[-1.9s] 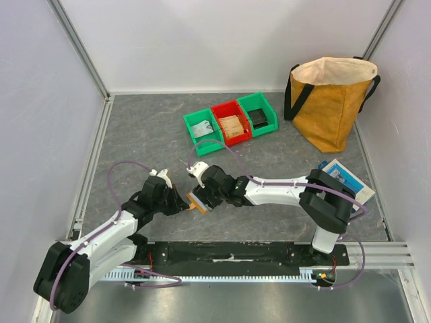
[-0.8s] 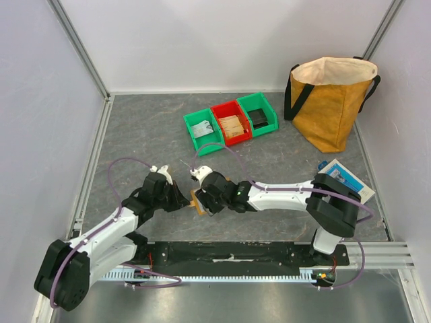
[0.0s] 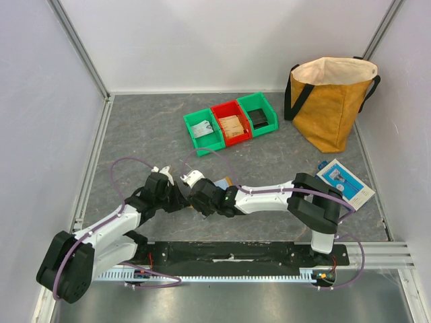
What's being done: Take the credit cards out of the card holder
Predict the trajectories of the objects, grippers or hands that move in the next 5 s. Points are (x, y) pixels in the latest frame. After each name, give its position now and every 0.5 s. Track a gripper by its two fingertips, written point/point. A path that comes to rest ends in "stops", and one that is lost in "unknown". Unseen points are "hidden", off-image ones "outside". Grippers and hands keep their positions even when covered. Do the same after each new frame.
white credit card: hidden hidden (211, 182) (211, 182) (212, 183) (218, 187) (217, 187) (215, 188) stops
robot's left gripper: (189, 204)/(189, 204) (190, 204)/(190, 204) (190, 205)/(190, 205) (179, 194)/(190, 191) (198, 187)/(207, 184) (204, 188)/(210, 186) (207, 188)/(212, 186) (207, 189)/(211, 188) stops
robot's right gripper: (200, 208)/(210, 198) (210, 199)/(216, 193) (223, 174)/(229, 170) (216, 175)/(221, 171) (220, 184)/(223, 182) (224, 186)/(227, 184) (223, 181)/(225, 180) (223, 187)/(223, 187) stops

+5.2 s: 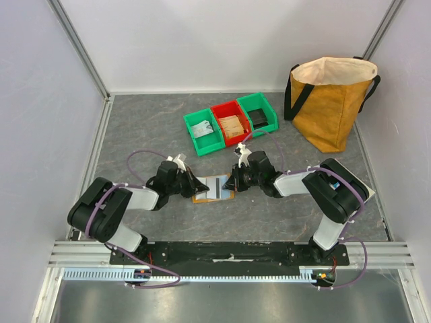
white credit card: (213, 188) (211, 188) (211, 188) (203, 180) (203, 172) (210, 165) (212, 159) (212, 156) (216, 155) (219, 154) (220, 154)
robot's left gripper: (208, 188)/(208, 188) (205, 190)/(207, 190) (208, 188)/(208, 188) (197, 181)/(197, 181) (204, 166)/(204, 166) (205, 163)/(205, 163) (209, 161)/(209, 161) (212, 162)/(213, 163) (185, 143)/(200, 153) (197, 150)/(206, 153) (208, 156)/(211, 157)
robot's right gripper: (224, 187)/(224, 187) (225, 187)/(225, 187) (225, 187)/(225, 187) (227, 188)/(227, 188) (226, 171)/(237, 168) (227, 152)/(238, 153) (217, 150)/(225, 155) (217, 154)/(217, 154) (226, 153)/(226, 153) stops

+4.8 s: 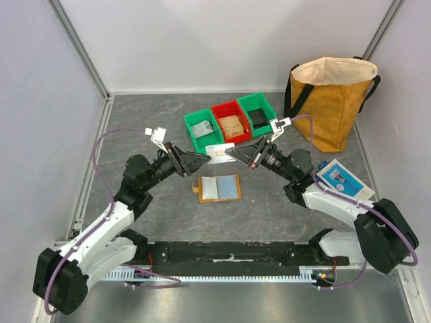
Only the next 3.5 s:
white credit card: (220, 153) (219, 154) (208, 139) (202, 128) stops
robot's left gripper: (204, 155)/(210, 156) (210, 157)/(210, 157) (201, 143)/(201, 143) (196, 125)/(196, 125) (196, 121)/(201, 118) (176, 115)/(191, 109) (131, 139)/(152, 135) (116, 159)/(139, 157)
robot's right gripper: (226, 150)/(226, 150) (226, 153)/(226, 153) (243, 151)/(250, 152) (260, 155)/(277, 152) (267, 156)/(287, 152) (284, 153)/(308, 151) (320, 152)/(348, 155) (325, 157)/(353, 163)

